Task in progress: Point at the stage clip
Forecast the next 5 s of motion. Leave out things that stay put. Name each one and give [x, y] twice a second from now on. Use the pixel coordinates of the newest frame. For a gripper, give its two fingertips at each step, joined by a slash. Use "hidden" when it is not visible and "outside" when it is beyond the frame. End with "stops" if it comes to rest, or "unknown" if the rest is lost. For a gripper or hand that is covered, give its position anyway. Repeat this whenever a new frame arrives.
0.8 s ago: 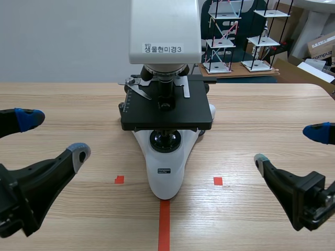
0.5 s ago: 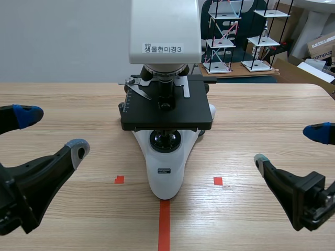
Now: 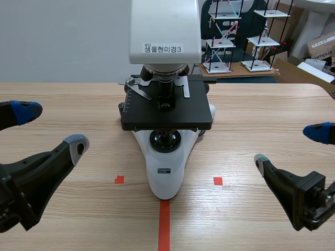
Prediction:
robot's left gripper: [45, 110]/[84, 136] [45, 110]/[84, 136] [63, 123]/[63, 123] [57, 101]/[57, 101] [35, 68]/[35, 68] [81, 66]/[81, 66] [81, 72]/[81, 72] stops

